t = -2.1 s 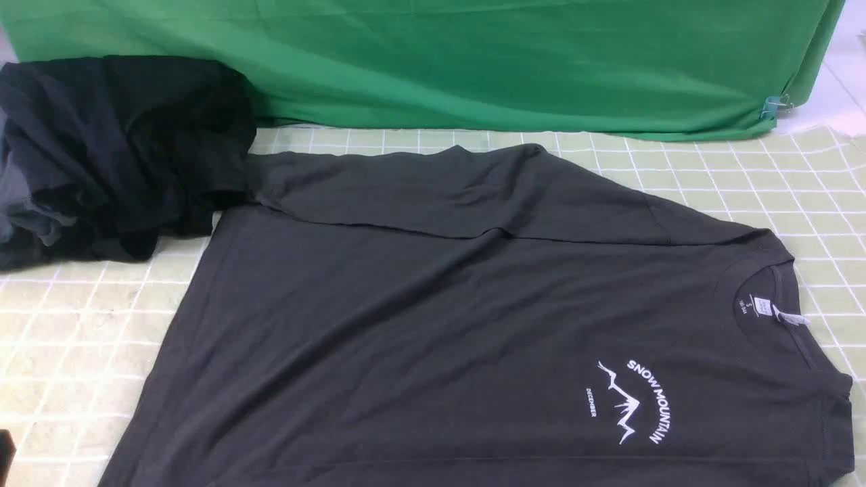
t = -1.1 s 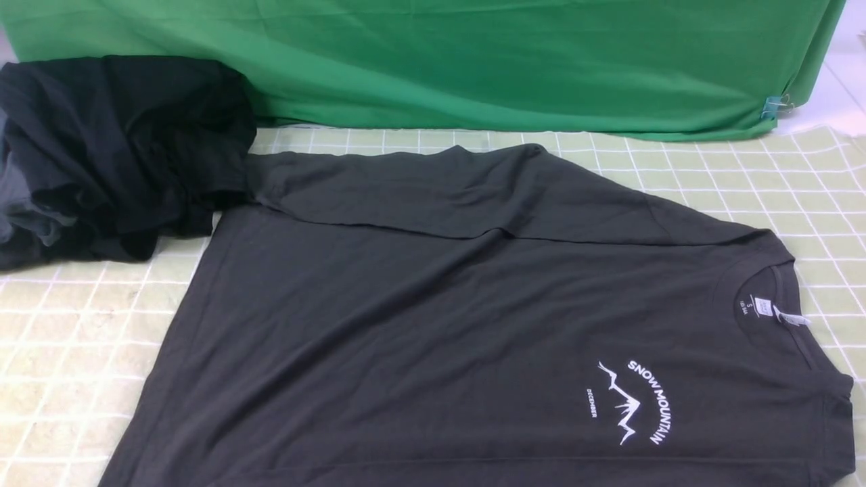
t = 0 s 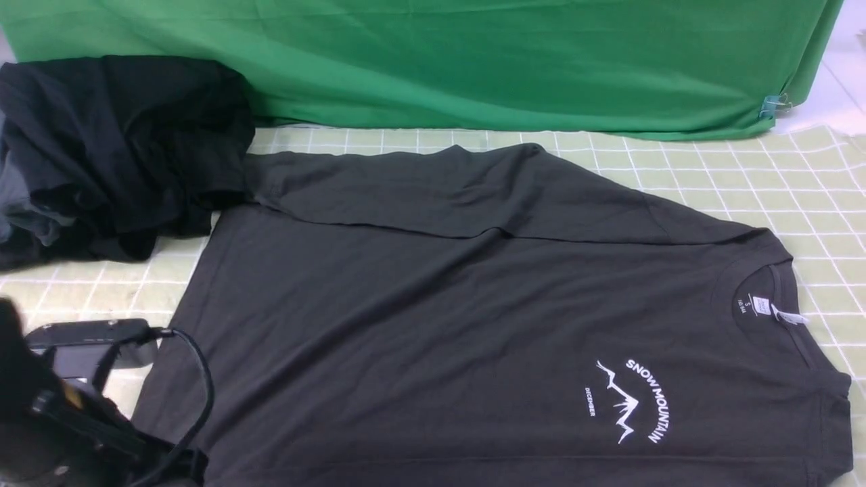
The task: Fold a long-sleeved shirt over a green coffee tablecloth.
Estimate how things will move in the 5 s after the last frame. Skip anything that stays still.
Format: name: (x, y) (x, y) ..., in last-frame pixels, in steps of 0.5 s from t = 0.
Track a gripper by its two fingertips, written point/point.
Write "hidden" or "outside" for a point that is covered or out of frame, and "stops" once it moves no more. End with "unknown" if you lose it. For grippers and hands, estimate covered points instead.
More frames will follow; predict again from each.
dark grey long-sleeved shirt: (482, 349) (482, 349) (482, 349) (470, 342) (458, 334) (453, 331) (453, 331) (455, 333) (459, 335) (466, 342) (471, 346)
robot's left gripper: outside outside outside (163, 373)/(164, 373) (168, 211)/(170, 211) (186, 205)/(187, 205) (183, 204)/(184, 204) (192, 212)/(194, 212) (208, 243)/(210, 243) (207, 261)/(209, 262) (177, 243)/(220, 248)
robot's right gripper: outside (852, 307)/(854, 306) (851, 299)/(854, 298) (851, 299)/(854, 298) (814, 382)/(818, 380) outside/(643, 467) (531, 486)/(558, 453) (557, 464)/(560, 460) outside outside outside

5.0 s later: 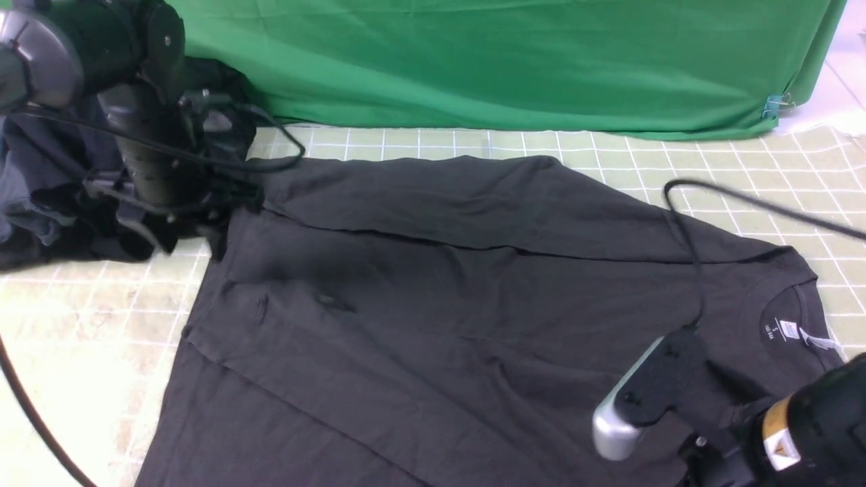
robot's left gripper: (177, 243)/(220, 248) (244, 204)/(283, 196) (276, 202)/(282, 201) (286, 153)/(288, 153) (241, 238)/(244, 238) (241, 268)/(243, 267) (232, 329)/(235, 329) (211, 325)/(265, 325) outside outside outside
robot's right gripper: outside (632, 483)/(670, 441) (634, 482)/(672, 440) (640, 476)/(678, 433) (648, 468)/(686, 425) (678, 383)/(723, 350) (692, 374)/(738, 343) (694, 375)/(741, 344) (695, 376)/(741, 344) (704, 465)/(743, 426) outside

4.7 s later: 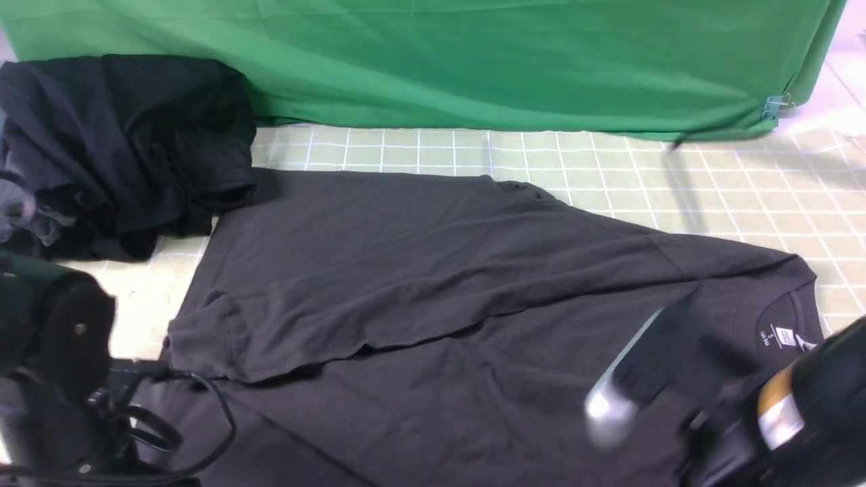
dark grey long-sleeved shirt: (474, 356) (474, 356) (479, 384) (470, 329) (465, 286) (476, 291) stops
robot's left gripper: outside outside outside (125, 254)/(128, 254) (205, 162)/(208, 162) (189, 176)/(219, 176) (214, 108)/(216, 108) (263, 287)/(263, 287) (242, 324)/(242, 324) stops
robot's right gripper: outside outside outside (647, 287)/(651, 284) (582, 206)/(586, 204) (552, 209)/(574, 196) (643, 154)/(646, 152) (814, 285)/(831, 283) (770, 321)/(799, 318) (807, 276)/(809, 276) (814, 273)/(851, 265)

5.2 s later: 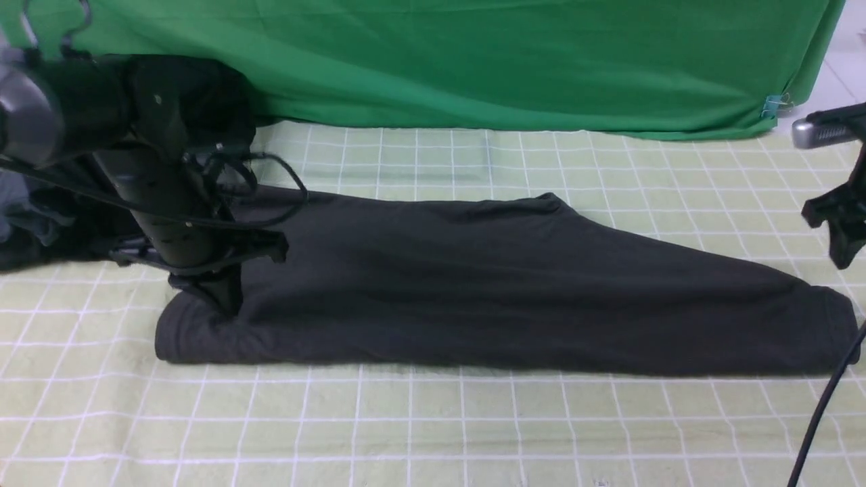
dark grey long-sleeved shirt: (476, 289) (477, 290) (477, 292) (476, 292) (475, 292) (545, 293) (534, 289) (477, 290) (464, 292) stops
robot's left gripper: (236, 305)/(236, 305) (255, 326)/(255, 326) (261, 354)/(262, 354) (242, 334)/(243, 334) (218, 302)/(218, 302) (213, 311)/(213, 311) (219, 299)/(219, 299) (223, 294)/(223, 294) (225, 293)/(226, 293) (285, 255)/(291, 253) (330, 296)/(380, 290)
robot's right gripper: (842, 262)/outside (840, 334)/outside (842, 358)/(847, 358) (841, 308)/outside (786, 337)/(840, 342) outside (789, 175)/(794, 176) (469, 201)/(473, 201) (329, 261)/(369, 260) (521, 91)/(523, 90) (697, 175)/(698, 174)

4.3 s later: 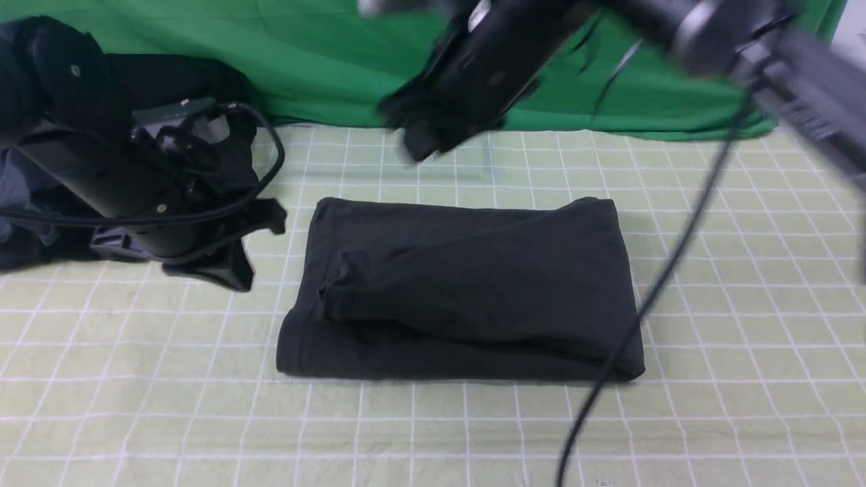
robot's left gripper: (243, 280)/(244, 280) (329, 281)/(374, 276) (353, 304)/(357, 304) (315, 308)/(317, 308) (273, 317)/(318, 321) (369, 234)/(378, 234) (321, 345)/(321, 345) (294, 265)/(294, 265) (106, 179)/(107, 179) (66, 333)/(66, 333) (57, 320)/(58, 320)
robot's right gripper: (402, 153)/(427, 148) (669, 174)/(670, 174) (706, 176)/(706, 175) (700, 175)/(701, 174) (686, 163)/(687, 162) (626, 225)/(628, 225) (577, 348)/(577, 348) (626, 264)/(626, 264) outside outside outside

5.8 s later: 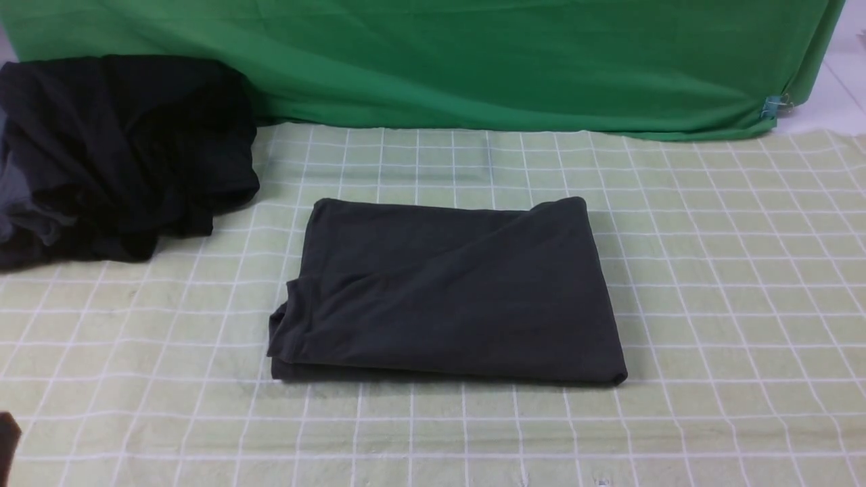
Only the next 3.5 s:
robot's left gripper: outside (3, 444)/(5, 444) stops

